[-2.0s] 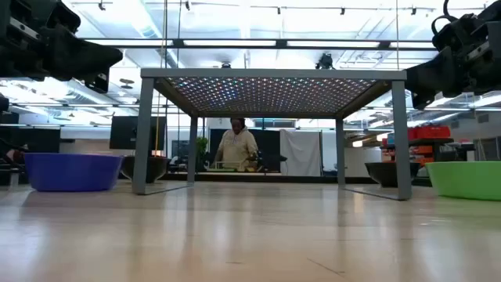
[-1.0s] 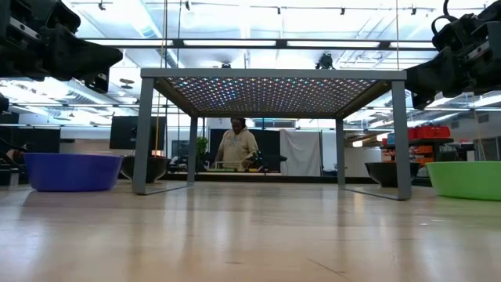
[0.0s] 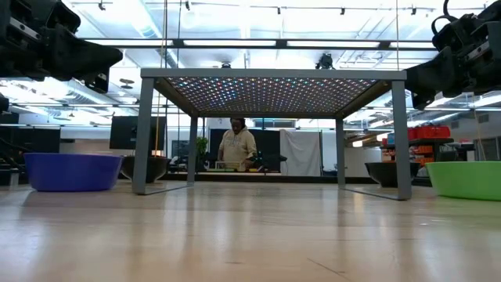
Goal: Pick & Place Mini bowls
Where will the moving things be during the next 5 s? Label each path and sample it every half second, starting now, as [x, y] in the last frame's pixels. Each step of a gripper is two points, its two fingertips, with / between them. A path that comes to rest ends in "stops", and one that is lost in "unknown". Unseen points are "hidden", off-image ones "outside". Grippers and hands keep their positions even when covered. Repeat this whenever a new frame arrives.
robot's right gripper: [390, 77]/[389, 79] [390, 77]/[389, 79] [390, 77]/[389, 79] [390, 77]/[389, 79] [390, 77]/[389, 79] [390, 77]/[389, 79] [390, 77]/[389, 79] [390, 77]/[389, 79] [390, 77]/[389, 79] [390, 76]/[389, 77] [393, 35]/[391, 37]

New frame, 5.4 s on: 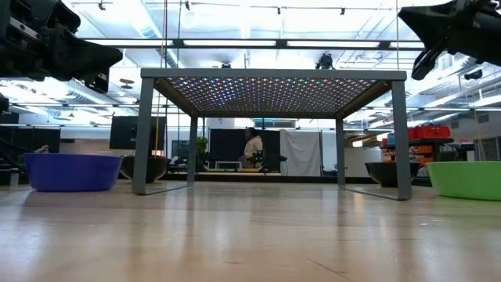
robot's right gripper: [401, 9]/[399, 12] outside outside outside outside outside outside outside outside outside [374, 16]/[374, 16]

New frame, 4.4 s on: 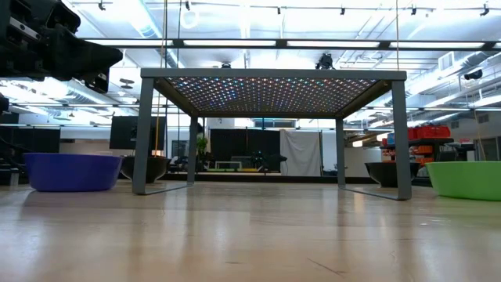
robot's right gripper: outside [372, 7]/[373, 6] [383, 39]/[383, 39] [394, 79]/[393, 79] [392, 102]/[391, 102] [392, 130]/[391, 130] [398, 150]/[394, 147] [397, 159]/[390, 155] [392, 169]/[387, 165] [391, 168]/[388, 166] [387, 167]/[387, 166]

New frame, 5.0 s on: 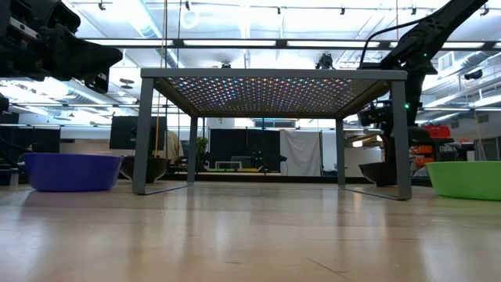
black mini bowl: [384, 173] [383, 169] [382, 162] [376, 131] [365, 96] [350, 72] [332, 60] [322, 51] [323, 48] [321, 56] [320, 59]
robot's right gripper: [387, 167]/[387, 166] [386, 166]/[386, 166] [384, 152]/[384, 152] [378, 122]/[378, 122] [365, 85]/[365, 85] [358, 65]/[358, 65] [341, 49]/[341, 49] [344, 43]/[344, 43] [350, 37]/[350, 37] [345, 49]/[345, 49] [343, 49]/[343, 49]

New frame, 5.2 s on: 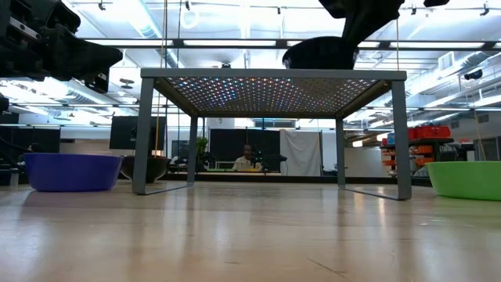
robot's right gripper: [344, 51]/[344, 51] [345, 55]/[342, 55] [347, 55]/[337, 54] [352, 39]/[340, 39] [391, 25]/[376, 27] outside outside outside outside outside outside

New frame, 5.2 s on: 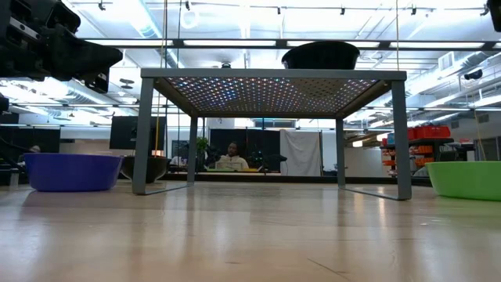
robot's right gripper: outside outside outside outside outside outside outside outside outside outside [321, 22]/[321, 22]

